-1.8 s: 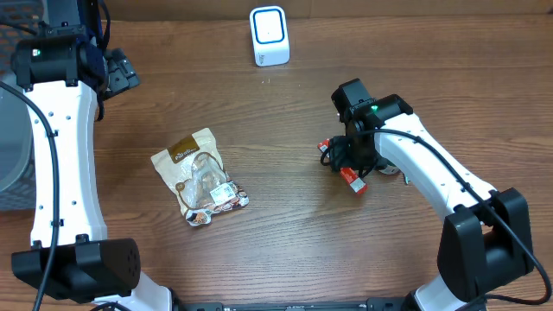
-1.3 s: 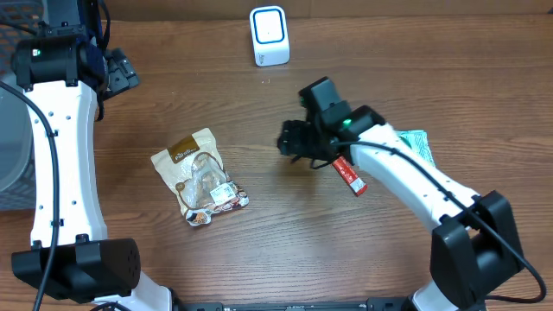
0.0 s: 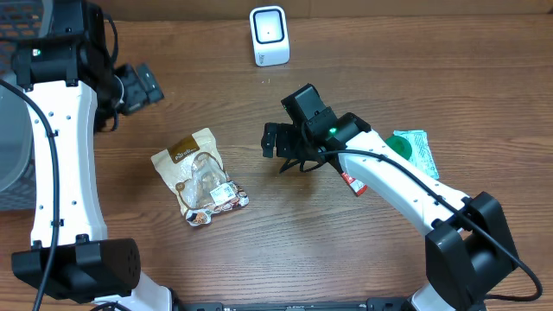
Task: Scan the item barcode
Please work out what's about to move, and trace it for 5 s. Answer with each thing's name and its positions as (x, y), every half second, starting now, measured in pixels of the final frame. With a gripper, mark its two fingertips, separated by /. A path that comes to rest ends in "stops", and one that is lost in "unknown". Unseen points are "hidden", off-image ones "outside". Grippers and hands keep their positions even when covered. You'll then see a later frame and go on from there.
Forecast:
beige and brown snack pouch: (199, 176) (199, 176) (199, 176) (204, 176) (213, 175) (221, 176) (223, 176) (223, 176) (234, 187) (245, 197) (245, 197)
robot's left gripper: (113, 124)/(157, 99) (156, 165)/(197, 144) (166, 169)/(166, 169) (172, 178)/(172, 177) (201, 166)/(204, 165) (226, 171)/(226, 171) (190, 149)/(190, 149) (194, 158)/(195, 158) (222, 164)/(222, 164) (240, 167)/(242, 168) (218, 153)/(218, 153)

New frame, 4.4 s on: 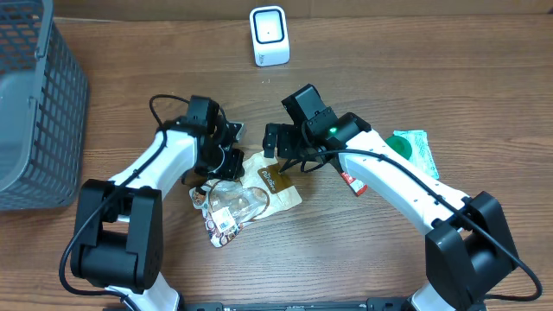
robot's left gripper: (240, 172)/(241, 173) (227, 154)/(228, 154) (188, 151)/(188, 151) (176, 199)/(208, 184) (190, 204)/(220, 190) (204, 213)/(233, 202) (204, 217)/(233, 205) (200, 218)/(226, 208) (201, 213)/(224, 203) (207, 212)/(228, 203) (207, 212)/(228, 203)
robot's right gripper: (266, 145)/(305, 148) (267, 147)/(306, 150) (268, 147)/(307, 150) (268, 147)/(307, 150) (268, 147)/(307, 150) (268, 147)/(307, 150) (268, 147)/(307, 150) (268, 147)/(307, 150) (268, 146)/(307, 149) (268, 149)/(307, 152) (256, 170)/(294, 170)

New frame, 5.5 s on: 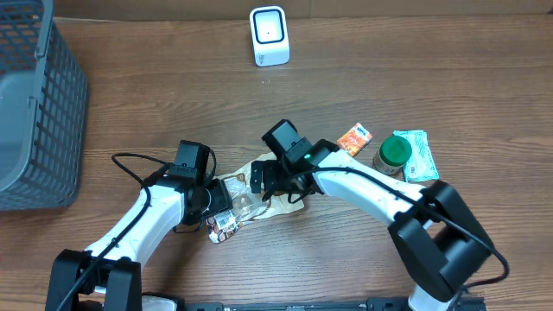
beige and brown snack pouch: (249, 196) (252, 190) (253, 189) (254, 188) (255, 187) (244, 189) (237, 188) (236, 187) stops
robot's left gripper: (208, 212)/(228, 203) (211, 196)/(231, 189) (211, 192)/(231, 187) (212, 191)/(231, 186) (213, 187)/(232, 183) (214, 188)/(231, 184) (211, 188)/(229, 184) (211, 188)/(229, 184) (211, 188)/(230, 184) (198, 180)/(230, 173) (147, 141)/(190, 127)
robot's right gripper: (253, 185)/(290, 185) (254, 185)/(291, 187) (256, 180)/(294, 182) (259, 173)/(297, 174) (263, 178)/(300, 183) (245, 185)/(274, 191) (242, 188)/(257, 192) (243, 181)/(255, 186) (247, 186)/(257, 190) (251, 189)/(255, 190) (251, 189)/(255, 190)

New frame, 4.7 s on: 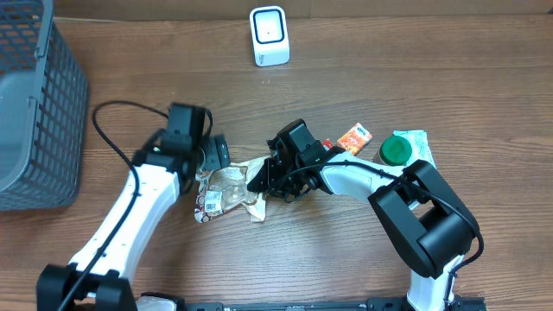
beige and brown snack pouch: (232, 188) (232, 188) (232, 188) (245, 166) (260, 137) (271, 69) (276, 11) (271, 5) (258, 9) (251, 11) (246, 11)
robot's left gripper: (185, 158)/(222, 150) (118, 153)/(160, 134) (102, 161)/(143, 138) stops
robot's right gripper: (251, 189)/(255, 190) (252, 189)/(256, 190) (252, 188)/(256, 190) (253, 186)/(256, 187) (278, 152)/(282, 152) (307, 62)/(312, 60) (303, 6)/(308, 3) outside (277, 19)/(281, 16) (267, 34)/(271, 31) (269, 27)/(273, 24)

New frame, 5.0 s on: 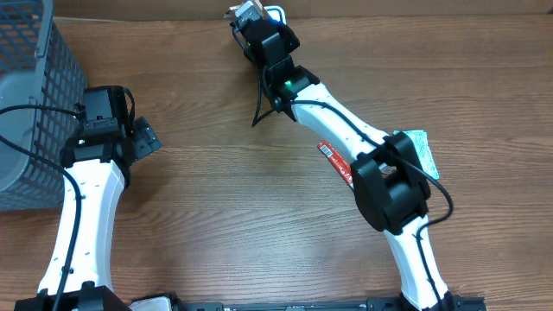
beige and brown snack pouch: (246, 11) (274, 63) (301, 115) (323, 156) stops
robot's right gripper: (269, 27)/(273, 24) (308, 66)/(313, 64) (329, 131)/(344, 127) (319, 130)/(355, 119) (319, 129)/(355, 119) (319, 129)/(355, 119) (319, 129)/(355, 118) (328, 109)/(370, 94) (351, 109)/(401, 87) (404, 159)/(466, 127) (442, 235)/(508, 197)

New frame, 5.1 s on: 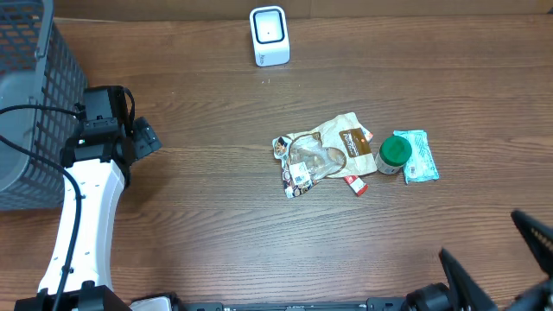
robot's left gripper: (101, 161)/(143, 138) (101, 161)/(143, 138) (101, 161)/(143, 138) (101, 161)/(143, 138) (101, 161)/(143, 138) (101, 161)/(143, 138) (101, 161)/(143, 138) (101, 161)/(143, 138) (101, 161)/(143, 138) (79, 163)/(124, 134) (88, 180)/(133, 152)
robot's right gripper: (445, 249)/(512, 212) (425, 247)/(487, 216) (413, 209)/(476, 179) (386, 195)/(442, 165) (379, 188)/(432, 163) (365, 187)/(409, 167) stops

